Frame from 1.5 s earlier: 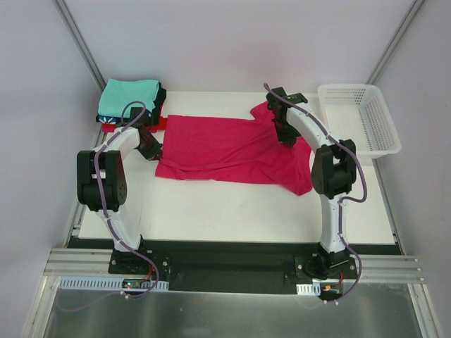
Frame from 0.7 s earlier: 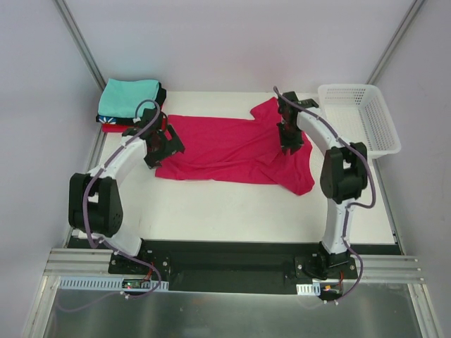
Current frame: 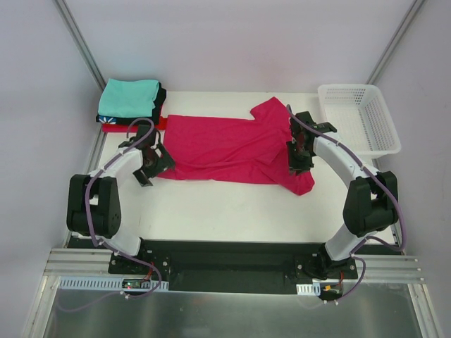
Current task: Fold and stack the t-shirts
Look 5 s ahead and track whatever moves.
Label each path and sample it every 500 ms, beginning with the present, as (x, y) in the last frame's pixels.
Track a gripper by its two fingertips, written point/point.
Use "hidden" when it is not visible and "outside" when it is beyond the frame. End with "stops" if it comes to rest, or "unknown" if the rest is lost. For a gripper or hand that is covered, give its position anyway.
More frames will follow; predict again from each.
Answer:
robot's left gripper: (151, 183)/(171, 170) (146, 180)/(162, 164) (152, 178)/(162, 166) (158, 173)/(161, 170) (161, 171)/(162, 171) (162, 171)/(162, 170) (161, 174)/(161, 173) (156, 177)/(157, 177) (153, 179)/(153, 179) stops
robot's right gripper: (291, 174)/(296, 174) (291, 175)/(295, 175) (289, 174)/(293, 174) (290, 177)/(294, 177) (291, 185)/(302, 186) (294, 182)/(301, 184) (297, 179)/(297, 179) (303, 177)/(303, 177) (304, 164)/(304, 164) (304, 160)/(304, 160) (304, 158)/(309, 159)

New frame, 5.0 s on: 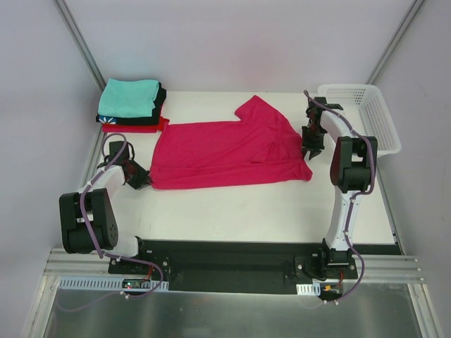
robot's right gripper: (304, 158)/(309, 158) (291, 137)/(296, 138) (275, 143)/(280, 144) (272, 142)/(277, 143) (271, 144)/(277, 145) (271, 146)/(273, 147) (270, 145)/(272, 145) (270, 145)/(272, 146) (271, 143)/(271, 143) (270, 137)/(270, 137) (265, 136)/(273, 137)

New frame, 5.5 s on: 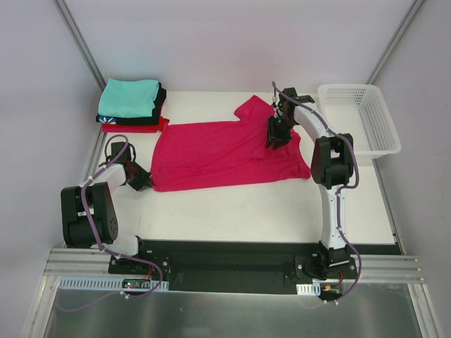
robot's left gripper: (152, 184)/(153, 184) (153, 184)/(153, 183) (146, 188)/(161, 170) (144, 188)/(159, 170) (144, 182)/(161, 165) (144, 183)/(161, 167) (144, 184)/(161, 167) (144, 183)/(161, 167) (143, 183)/(161, 167) (164, 181)/(184, 169) (167, 183)/(189, 173)
robot's right gripper: (267, 148)/(273, 149) (261, 143)/(267, 144) (261, 145)/(267, 145) (262, 151)/(266, 151) (262, 153)/(265, 153) (263, 155)/(264, 155) (260, 145)/(260, 145) (251, 141)/(251, 141) (237, 128)/(244, 131) (267, 131)/(274, 134) (280, 138)/(286, 141)

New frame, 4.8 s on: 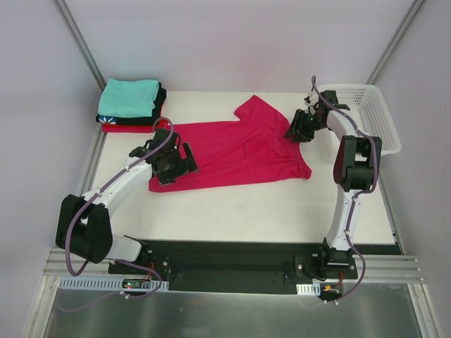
robot's left gripper: (175, 180)/(197, 171) (153, 187)/(173, 174) (158, 186)/(172, 177) (156, 189)/(174, 176) stops
robot's right gripper: (284, 138)/(290, 141) (278, 138)/(284, 141) (278, 137)/(283, 139) (277, 134)/(282, 137) (278, 146)/(281, 148) (279, 138)/(280, 138) (279, 138)/(280, 139) (288, 165)/(294, 166) (305, 174)/(314, 175) (309, 175)/(312, 175) (311, 177)/(311, 177)

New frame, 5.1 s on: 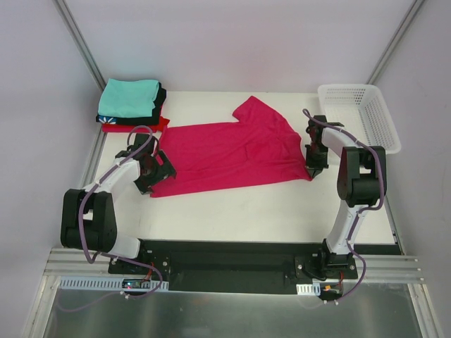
pink t-shirt: (233, 153) (235, 154) (235, 154) (235, 154) (236, 158) (237, 162) (237, 166) (237, 171) stops
robot's left gripper: (154, 190)/(174, 177) (153, 191)/(173, 179) (148, 188)/(165, 179) (152, 193)/(160, 189) (156, 191)/(156, 191) (152, 193)/(153, 193) (154, 198)/(155, 198) (151, 208)/(157, 203) (139, 199)/(160, 184) (161, 198)/(178, 187) (162, 207)/(176, 198)
robot's right gripper: (313, 176)/(313, 176) (316, 176)/(316, 176) (316, 177)/(316, 177) (316, 177)/(316, 177) (316, 177)/(316, 177) (320, 187)/(320, 187) (324, 201)/(324, 201) (320, 204)/(326, 205) (319, 179)/(329, 180) (305, 184)/(305, 184) (301, 196)/(301, 196)

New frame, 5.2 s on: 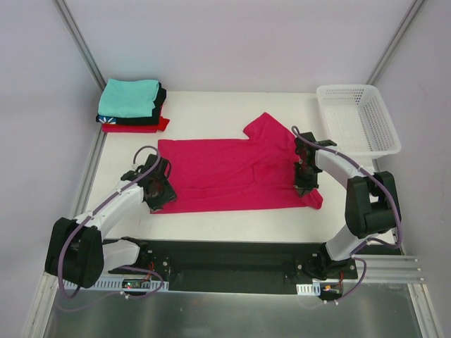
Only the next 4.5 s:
pink t-shirt: (237, 172) (237, 172) (238, 171) (237, 171) (236, 172) (236, 172) (236, 172) (236, 172) (236, 174) (237, 181)
robot's left gripper: (163, 207)/(173, 201) (164, 211)/(172, 207) (163, 212)/(171, 207) (162, 212)/(171, 207) (158, 183)/(180, 171) (169, 170)/(192, 162) (164, 185)/(188, 179) (170, 170)/(193, 165) (176, 173)/(198, 169) (169, 188)/(192, 183)
robot's right gripper: (300, 195)/(300, 195) (300, 195)/(300, 195) (303, 195)/(303, 195) (307, 190)/(308, 190) (295, 151)/(303, 152) (278, 165)/(284, 166) (280, 178)/(286, 177) (272, 165)/(292, 163) (270, 170)/(292, 168) (274, 184)/(296, 182)

